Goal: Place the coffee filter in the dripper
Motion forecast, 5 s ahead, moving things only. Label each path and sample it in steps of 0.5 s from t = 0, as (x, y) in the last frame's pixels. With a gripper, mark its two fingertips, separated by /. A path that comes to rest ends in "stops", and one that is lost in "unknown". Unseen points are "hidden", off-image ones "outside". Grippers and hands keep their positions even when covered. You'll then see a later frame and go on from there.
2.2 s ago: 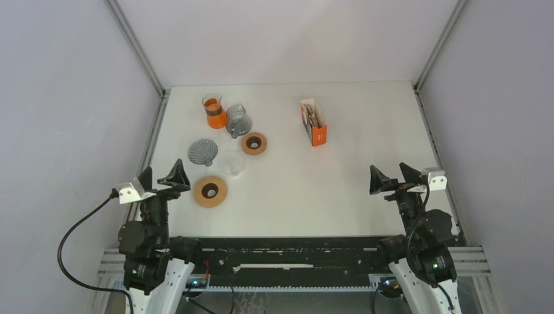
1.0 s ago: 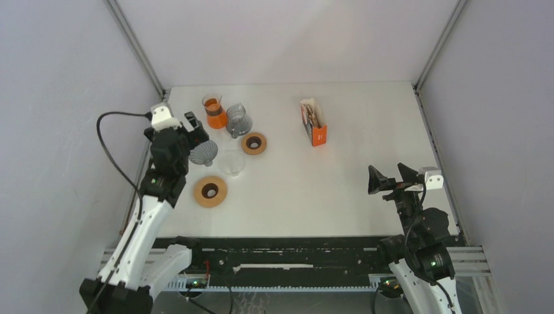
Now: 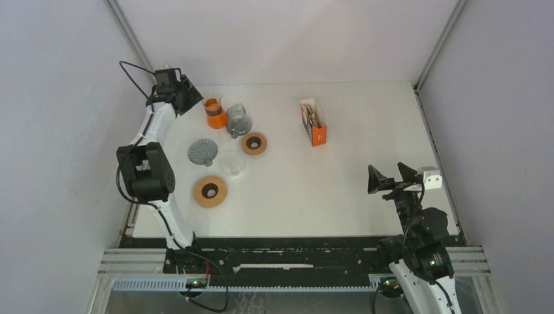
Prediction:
orange glass carafe: (215, 112) (215, 112) (214, 113) (211, 116) (208, 118) (234, 127) (260, 135) (285, 145) (308, 166) (323, 177) (326, 178)
robot's left gripper: (191, 106)/(201, 97) (200, 109)/(206, 104) (202, 105)/(203, 104) (198, 110)/(199, 109) (193, 111)/(193, 111) (196, 84)/(196, 84) (234, 109)/(234, 109) (273, 136)/(273, 136) (300, 160)/(300, 160) (317, 165)/(317, 165) (317, 165)/(321, 166)

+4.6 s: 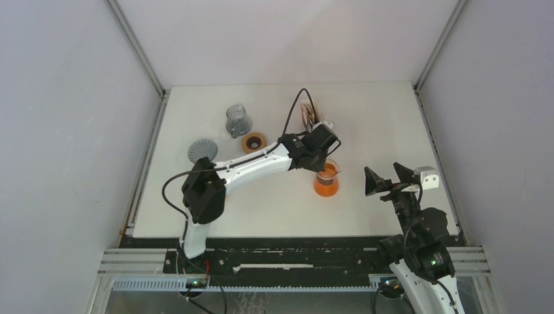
robot's left gripper: (318, 166)/(318, 166) (316, 164)/(322, 166) (314, 154)/(328, 156) (284, 143)/(305, 149) (260, 144)/(280, 149) (255, 147)/(268, 153) (258, 143)/(267, 151) (256, 141)/(265, 150) (256, 142)/(264, 150) (258, 145)/(261, 148) (260, 141)/(261, 143)

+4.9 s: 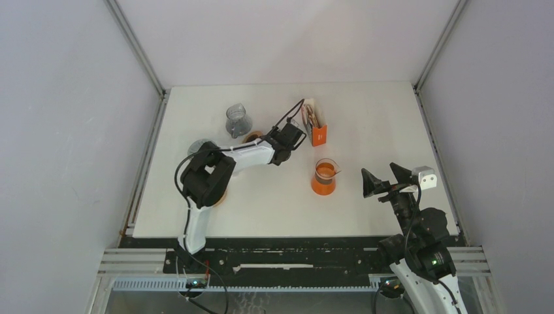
small wooden ring holder: (254, 140) (261, 134) (267, 131) (267, 139) (271, 148) (280, 154) (285, 156) (285, 156) (288, 156) (310, 154) (328, 158)
robot's left gripper: (259, 142)/(260, 144) (264, 132)/(265, 134) (270, 133)/(271, 135) (265, 143)/(266, 145) (268, 154)/(269, 156) (277, 162)/(277, 164) (280, 165)/(281, 167) (281, 166)/(282, 167) (283, 169)/(283, 171) (278, 162)/(286, 179) (270, 152)/(292, 174)
robot's right gripper: (363, 168)/(390, 162) (363, 168)/(390, 163) (367, 165)/(393, 157) (358, 157)/(381, 151) (334, 148)/(350, 149) (308, 143)/(318, 151) (293, 147)/(300, 155) (293, 152)/(296, 156) (297, 154)/(297, 154) (325, 148)/(325, 148) (339, 155)/(339, 155)

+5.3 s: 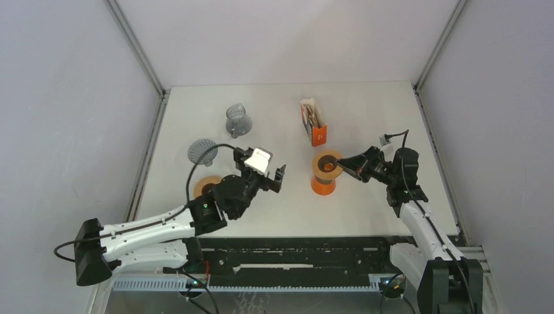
robot's left gripper: (258, 150)/(284, 163) (261, 151)/(284, 155) (270, 157)/(293, 160) (273, 160)/(296, 163) (277, 163)/(299, 167) (279, 164)/(300, 168) (284, 162)/(305, 166) (281, 162)/(302, 166) (266, 161)/(289, 163) (261, 162)/(283, 163) (259, 161)/(282, 162)
robot's right gripper: (337, 162)/(337, 162) (335, 165)/(335, 165) (334, 163)/(334, 163) (334, 163)/(335, 165) (336, 164)/(338, 166) (337, 160)/(342, 163) (337, 159)/(347, 163) (332, 171)/(347, 173) (321, 187)/(338, 187) (317, 181)/(335, 181) (318, 178)/(336, 178)

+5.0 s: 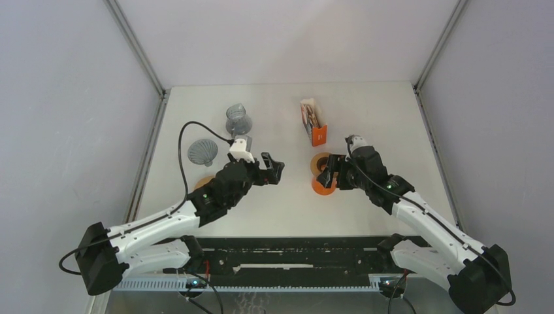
clear glass dripper cone: (231, 162) (231, 162) (231, 162) (231, 162) (231, 162) (231, 162) (231, 162) (232, 162) (233, 162) (238, 165) (253, 165)
robot's left gripper: (259, 161)/(282, 162) (251, 163)/(273, 162) (232, 169)/(254, 164) (223, 173)/(245, 166) (220, 173)/(242, 165) (218, 174)/(238, 164) (215, 175)/(227, 163) (221, 172)/(226, 165) (225, 168)/(225, 168) (228, 171)/(228, 171) (243, 168)/(243, 168)
robot's right gripper: (318, 178)/(336, 178) (322, 173)/(345, 172) (310, 167)/(335, 158) (312, 165)/(335, 154) (314, 165)/(338, 154) (310, 162)/(335, 152) (313, 163)/(338, 154) (315, 163)/(340, 153) (314, 162)/(338, 153) (310, 166)/(334, 156) (302, 168)/(323, 159)

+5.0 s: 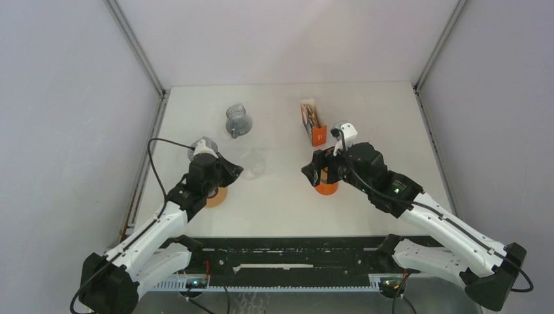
small wooden ring holder: (328, 167) (328, 167) (329, 167) (330, 167) (330, 167) (330, 167) (330, 166) (329, 163) (329, 160) (330, 157) (329, 155)
clear glass dripper cone: (252, 165) (272, 165) (289, 160) (309, 154) (325, 154) (332, 155) (332, 157) (332, 154) (332, 152) (332, 149) (332, 147)
robot's left gripper: (241, 168)/(241, 168) (260, 165)/(260, 165) (277, 158)/(277, 158) (298, 152)/(298, 152) (315, 150)/(315, 150) (324, 151)/(324, 151) (323, 154)/(323, 154) (323, 153)/(323, 153) (323, 151)/(323, 151) stops
robot's right gripper: (303, 168)/(325, 159) (296, 171)/(315, 164) (303, 163)/(319, 160) (319, 156)/(329, 156) (335, 155)/(337, 155) (343, 156)/(345, 157) (343, 160)/(343, 160) (342, 160)/(342, 160) (342, 156)/(342, 156) (341, 154)/(341, 154) (341, 151)/(341, 151)

